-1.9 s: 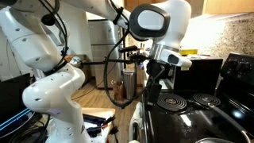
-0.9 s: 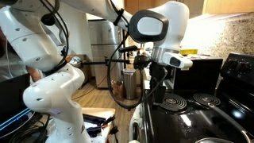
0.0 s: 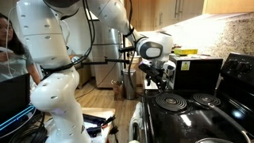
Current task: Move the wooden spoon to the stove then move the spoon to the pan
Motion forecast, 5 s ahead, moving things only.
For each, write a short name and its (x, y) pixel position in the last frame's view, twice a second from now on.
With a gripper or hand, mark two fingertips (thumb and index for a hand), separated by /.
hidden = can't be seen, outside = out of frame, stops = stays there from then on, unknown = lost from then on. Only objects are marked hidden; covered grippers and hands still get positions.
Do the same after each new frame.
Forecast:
human hand: (6, 53)/(10, 56) outside (4, 57)/(6, 59) (4, 59)/(7, 61) outside (5, 66)/(8, 68) (5, 66)/(8, 69) (4, 66)/(8, 69) (4, 67)/(7, 70) (4, 66)/(7, 68) outside
gripper: (158, 94)/(149, 86) (158, 91)/(149, 84) (159, 88)/(148, 84) (158, 85)/(147, 83) (158, 85)/(148, 83) (156, 85)/(146, 84) (156, 87)/(147, 86) (157, 88)/(148, 87) (156, 88)/(150, 88) (154, 88)/(151, 88) (153, 87)/(150, 87)

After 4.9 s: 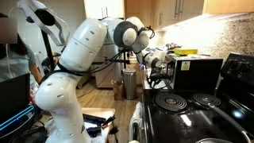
wooden slotted spoon: (152, 85) (150, 81) (148, 78) (149, 78) (155, 80) (166, 84) (176, 88) (178, 95) (173, 103) (173, 108) (172, 111)
gripper: (153, 87)/(151, 87) (151, 81)/(149, 80) (148, 80)/(146, 78) (147, 80)/(144, 79) (153, 82)/(150, 81) (165, 83)/(162, 82) (166, 87)/(163, 86) (159, 93)/(157, 91) (155, 100)/(154, 97) (150, 108)/(150, 105) (154, 109)/(154, 106)

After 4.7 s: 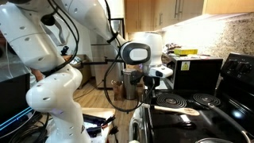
wooden slotted spoon: (172, 110) (171, 112) (171, 114) stops
gripper: (152, 109)/(151, 106) (152, 111)/(152, 108) (149, 114)/(149, 111) (149, 117)/(149, 110) (151, 112)/(149, 102) (152, 92)/(146, 85) (152, 92)/(146, 85) (153, 94)/(149, 87) (145, 103)/(144, 95) (141, 111)/(141, 102) (142, 115)/(143, 106)

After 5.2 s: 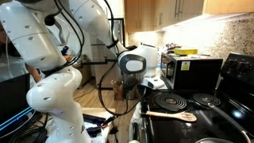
wooden slotted spoon: (170, 115) (170, 115) (170, 116) (168, 116) (166, 110) (164, 101) (179, 105) (195, 110) (205, 114) (215, 118) (224, 123)
gripper: (143, 116)/(143, 106) (144, 118)/(144, 110) (145, 116)/(145, 113) (145, 115)/(146, 112) (135, 99)/(137, 97) (135, 95)/(136, 93) (140, 94)/(142, 92) (160, 96)/(161, 95) (165, 97)/(167, 96) (178, 100)/(180, 99) (192, 109)/(194, 107)

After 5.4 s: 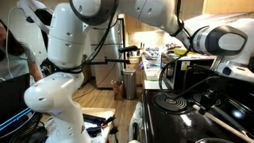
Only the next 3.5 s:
wooden slotted spoon: (230, 129) (234, 129) (238, 129) (240, 127) (240, 126) (241, 132) (236, 138) (232, 141)
gripper: (201, 114)/(204, 113) (204, 114)/(207, 113) (211, 116)/(214, 115) (213, 111)/(215, 109) (211, 106)/(213, 105) (222, 124)/(225, 122) (224, 133)/(233, 129) (231, 111)/(244, 109)

